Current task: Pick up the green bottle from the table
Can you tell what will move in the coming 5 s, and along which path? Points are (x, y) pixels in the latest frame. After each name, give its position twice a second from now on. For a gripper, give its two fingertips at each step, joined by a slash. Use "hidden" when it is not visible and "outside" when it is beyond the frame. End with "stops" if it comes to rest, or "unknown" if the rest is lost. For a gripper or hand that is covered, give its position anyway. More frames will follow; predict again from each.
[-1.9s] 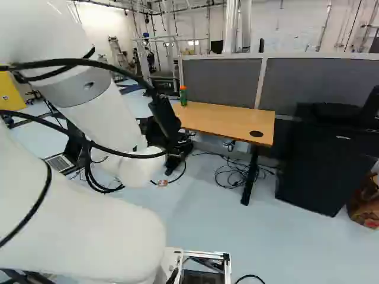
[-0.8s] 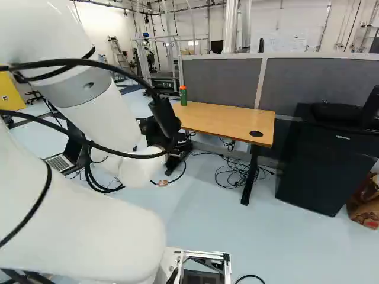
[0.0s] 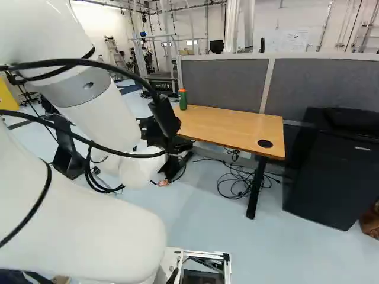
green bottle with orange cap: (183, 99) (182, 102) (181, 106) (179, 110) (176, 115) stops
robot's right gripper: (164, 142)/(191, 142) (164, 142)/(191, 142) (164, 142)/(191, 142) (164, 142)/(191, 142) (164, 142)/(191, 142) (166, 137)/(190, 137) (165, 132)/(189, 132) (162, 128)/(185, 126) (161, 124)/(182, 123) (161, 121)/(182, 119) (164, 118)/(183, 116)

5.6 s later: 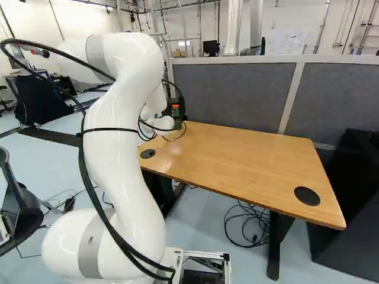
robot's right gripper: (166, 120)/(185, 118) (169, 120)/(186, 118) (172, 118)/(184, 117) (174, 119)/(182, 119) (174, 117)/(182, 117) (173, 115)/(182, 115) (173, 113)/(182, 112) (173, 111)/(182, 110) (171, 114)/(181, 113) (169, 117)/(179, 116) (169, 121)/(180, 120)

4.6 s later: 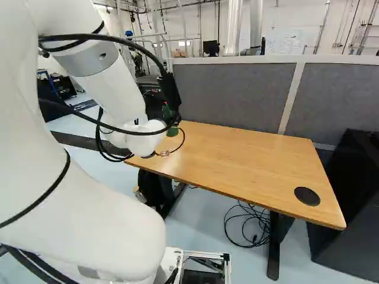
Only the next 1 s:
green bottle with orange cap: (171, 119) (171, 123) (172, 134)
robot's right gripper: (169, 117)/(179, 117) (170, 122)/(180, 122) (172, 133)/(183, 133)

